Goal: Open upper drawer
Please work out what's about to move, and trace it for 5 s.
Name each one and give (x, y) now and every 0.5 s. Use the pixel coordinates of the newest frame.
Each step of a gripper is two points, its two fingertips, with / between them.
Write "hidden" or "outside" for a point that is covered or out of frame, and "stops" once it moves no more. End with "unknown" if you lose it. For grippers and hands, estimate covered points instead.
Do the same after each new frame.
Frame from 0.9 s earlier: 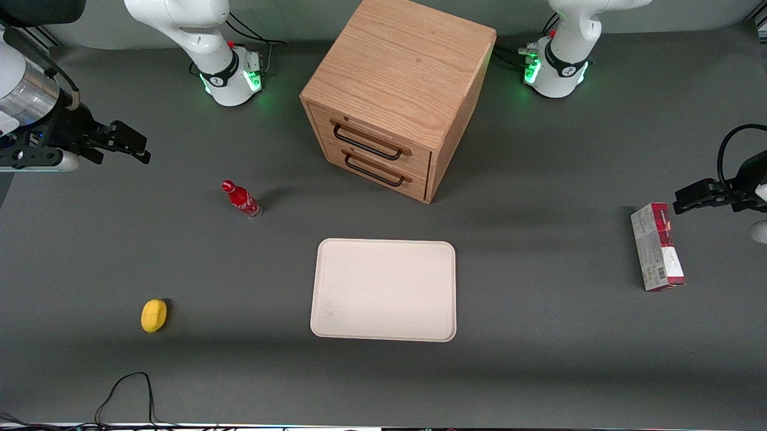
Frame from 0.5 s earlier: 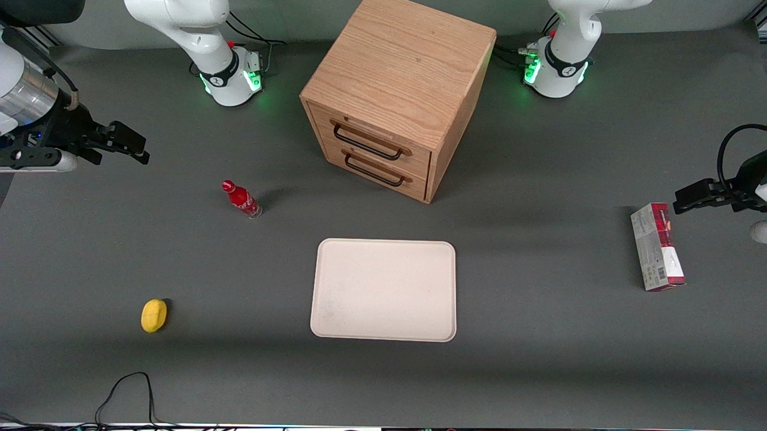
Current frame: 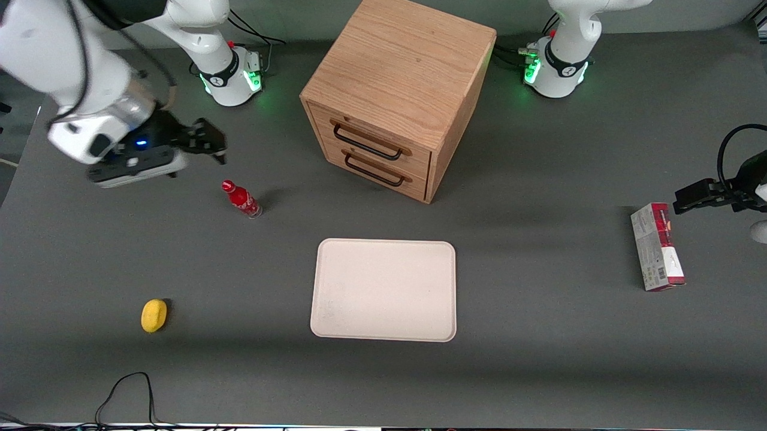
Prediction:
wooden upper drawer with black handle: (391, 99) (391, 99) (391, 99) (391, 99) (391, 99) (388, 104) (371, 136) (352, 169) (347, 180) stops
gripper: (178, 173)/(224, 160) (275, 157)/(310, 125) (330, 153)/(350, 116) (341, 162)/(358, 127) (348, 175)/(364, 141) (347, 182)/(363, 149) (327, 221)/(344, 188) (296, 257)/(316, 222) (286, 273)/(307, 239) (253, 289)/(281, 252) (140, 257)/(183, 232)

